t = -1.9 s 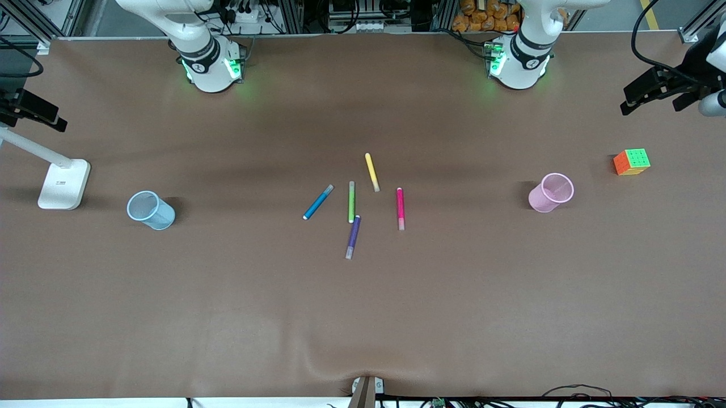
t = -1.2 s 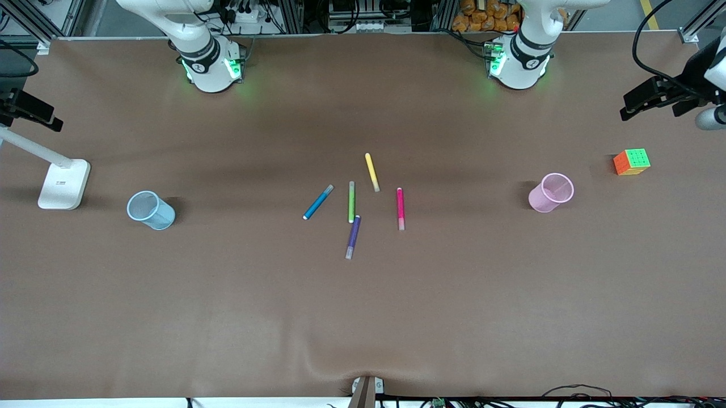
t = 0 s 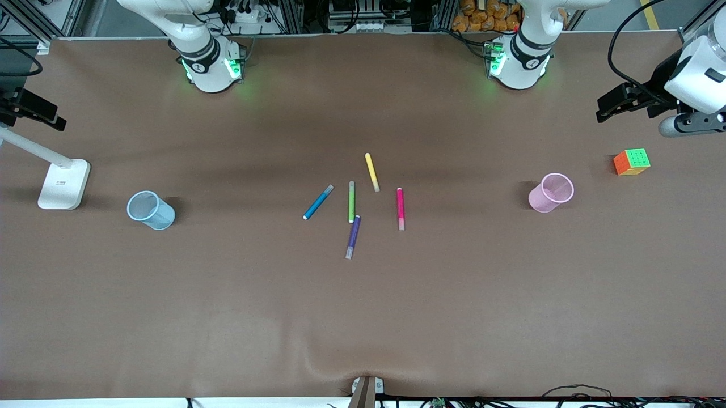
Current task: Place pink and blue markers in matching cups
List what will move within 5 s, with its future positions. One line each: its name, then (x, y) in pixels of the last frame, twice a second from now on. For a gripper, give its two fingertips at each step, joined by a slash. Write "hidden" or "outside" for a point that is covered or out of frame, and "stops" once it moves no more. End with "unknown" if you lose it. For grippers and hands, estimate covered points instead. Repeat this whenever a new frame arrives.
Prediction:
robot's left gripper: (602, 121)/(649, 116) (599, 124)/(645, 120) (583, 130)/(629, 124) (565, 134)/(610, 128) (552, 137)/(596, 130) (549, 144)/(592, 137) (537, 155)/(578, 147) (497, 169)/(534, 159) (467, 184)/(500, 174) (437, 200)/(470, 191) (415, 212)/(446, 204)
robot's right gripper: (16, 122)/(63, 126) (17, 123)/(63, 127) (19, 125)/(65, 129) (19, 126)/(65, 130) (19, 126)/(65, 130) (20, 127)/(66, 131) (20, 127)/(66, 131) (24, 132)/(69, 137) (32, 135)/(76, 139) (39, 140)/(83, 144) (48, 141)/(90, 144)

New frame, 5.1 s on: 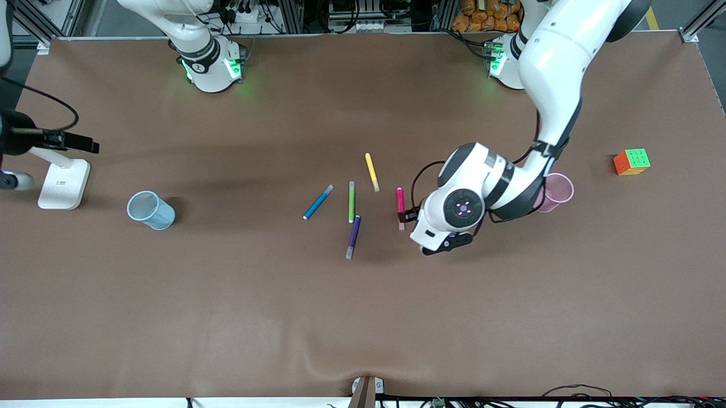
pink marker: (400, 209) (400, 209) (400, 209) (400, 209) (402, 209) (420, 209) (457, 204) (495, 200) hidden hidden (558, 199)
robot's left gripper: (408, 214)/(438, 206) (395, 222)/(423, 213) (388, 221)/(415, 212) (392, 218)/(407, 213) (397, 217)/(402, 215) (417, 218)/(423, 216) (458, 214)/(465, 211) (493, 213)/(500, 210) (516, 211)/(523, 208) (545, 206)/(552, 203) (561, 206)/(567, 203)
robot's right gripper: (56, 145)/(97, 149) (74, 153)/(113, 156) (111, 135)/(151, 142) (147, 130)/(184, 143) (188, 129)/(221, 145) (218, 143)/(248, 160) (263, 149)/(289, 167) (295, 153)/(317, 172) (314, 164)/(333, 183) (325, 174)/(336, 186) (326, 176)/(335, 187)

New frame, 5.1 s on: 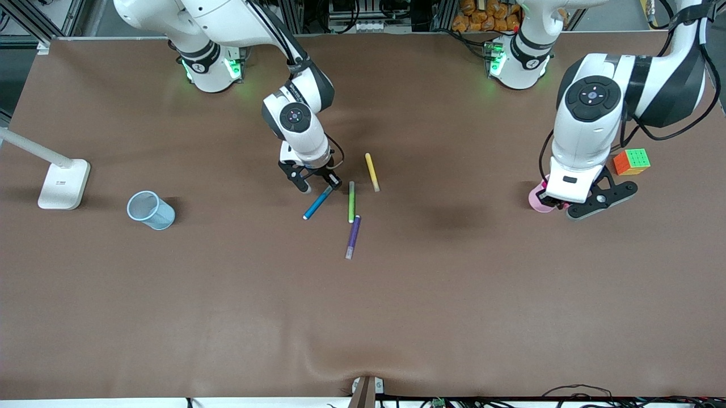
blue marker: (318, 202) (318, 202) (317, 201) (313, 199) (307, 199) (288, 194) (255, 188) (221, 182) (188, 176) (161, 177) (152, 182)
robot's left gripper: (562, 206)/(569, 203) (569, 209)/(576, 206) (572, 215)/(579, 212) (568, 216)/(574, 212) (575, 208)/(581, 205) (573, 198)/(578, 194) (570, 191)/(575, 187) (562, 195)/(579, 179) (581, 207)/(604, 182) (588, 212)/(610, 186) (594, 210)/(616, 183)
robot's right gripper: (326, 177)/(335, 187) (324, 179)/(334, 189) (326, 180)/(333, 188) (328, 183)/(331, 186) (324, 182)/(327, 185) (305, 173)/(308, 177) (270, 167)/(274, 171) (237, 153)/(241, 156) (197, 146)/(201, 149) (164, 145)/(168, 148) (152, 154)/(156, 157)

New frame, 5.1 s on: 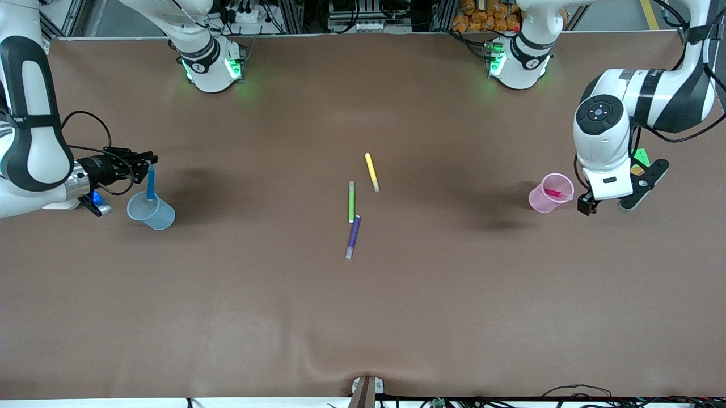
blue marker: (151, 182) (151, 192) (151, 201) (151, 207) stops
robot's left gripper: (595, 210)/(618, 183) (600, 206)/(627, 179) (620, 199)/(655, 173) (624, 191)/(663, 167) (626, 186)/(667, 165) (631, 177)/(676, 161) (637, 165)/(685, 157) (628, 149)/(676, 143) (618, 132)/(666, 127) (613, 132)/(661, 128) (614, 142)/(662, 138)
robot's right gripper: (152, 155)/(156, 158) (146, 161)/(150, 164) (147, 166)/(150, 169) (133, 165)/(149, 178) (109, 165)/(135, 179) (83, 166)/(115, 175) (84, 155)/(120, 159) (58, 120)/(101, 122) (69, 120)/(109, 124) (61, 113)/(100, 112) (33, 116)/(79, 117)

